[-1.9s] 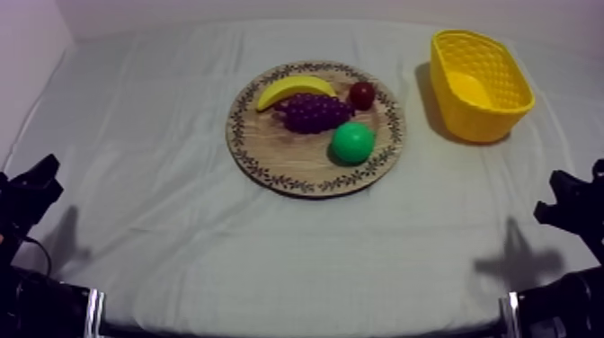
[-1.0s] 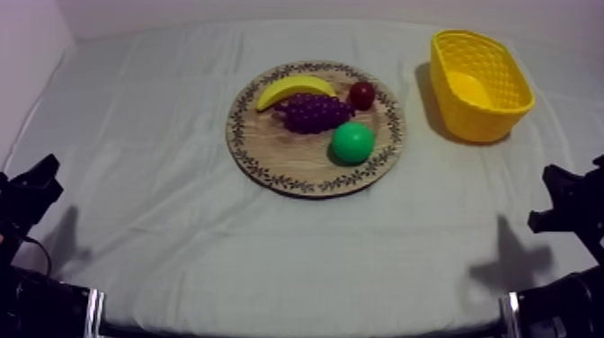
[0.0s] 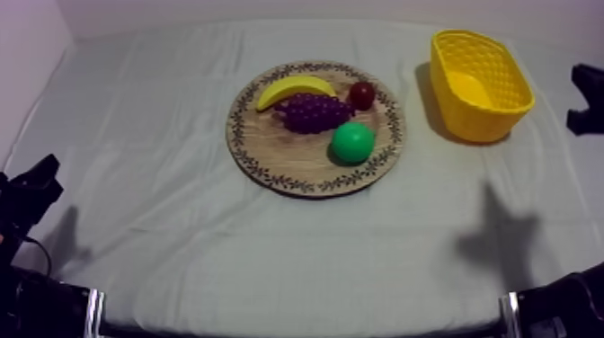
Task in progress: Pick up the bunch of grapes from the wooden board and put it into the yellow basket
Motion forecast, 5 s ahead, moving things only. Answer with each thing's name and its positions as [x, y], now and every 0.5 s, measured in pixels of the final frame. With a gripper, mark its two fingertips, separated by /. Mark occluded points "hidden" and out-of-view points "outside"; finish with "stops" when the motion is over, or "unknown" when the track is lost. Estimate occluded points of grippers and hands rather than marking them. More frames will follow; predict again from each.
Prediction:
robot's right gripper: [579, 73]/[580, 73] outside outside outside outside outside outside outside [334, 14]/[334, 14] [341, 29]/[342, 29] [344, 62]/[360, 15]

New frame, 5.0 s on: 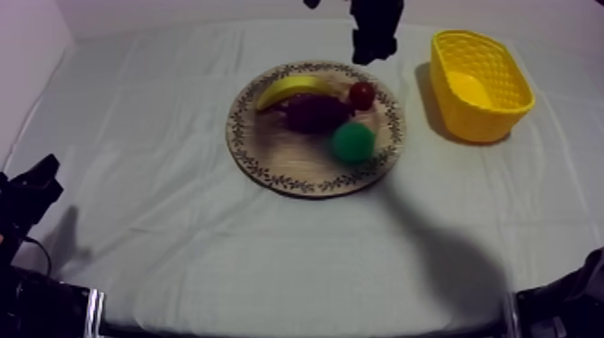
purple grape bunch: [314, 112] [314, 112] [314, 112] [314, 112] [314, 113] [314, 113] [315, 109] [338, 85] [403, 54] [485, 38] [511, 27]
robot's right gripper: [344, 62]/[360, 15] [325, 84]/[344, 32] [313, 119]/[331, 71] [302, 133]/[320, 89] [299, 136]/[317, 94] [300, 140]/[317, 103] [303, 134]/[316, 104] [317, 109]/[334, 81] [381, 70]/[406, 46] [467, 50]/[500, 39] [494, 26]/[529, 25]

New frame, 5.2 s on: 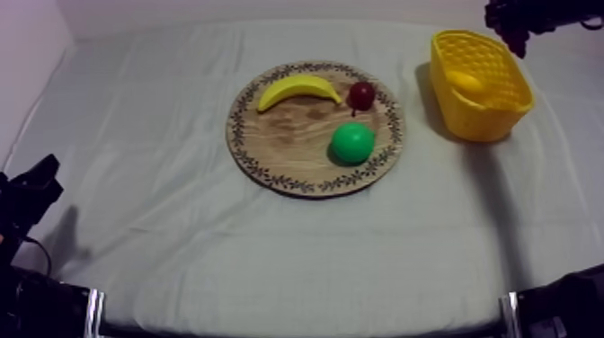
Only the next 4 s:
purple grape bunch: [508, 22] [488, 52] [478, 72] [475, 85] [475, 91] stops
robot's right gripper: [487, 20]/[521, 20] [465, 54]/[495, 52] [456, 73]/[486, 70] [460, 66]/[497, 63] [498, 72]/[517, 69] [540, 141]/[540, 141] [561, 169]/[562, 169] [551, 181]/[552, 181] [549, 178]/[550, 178]

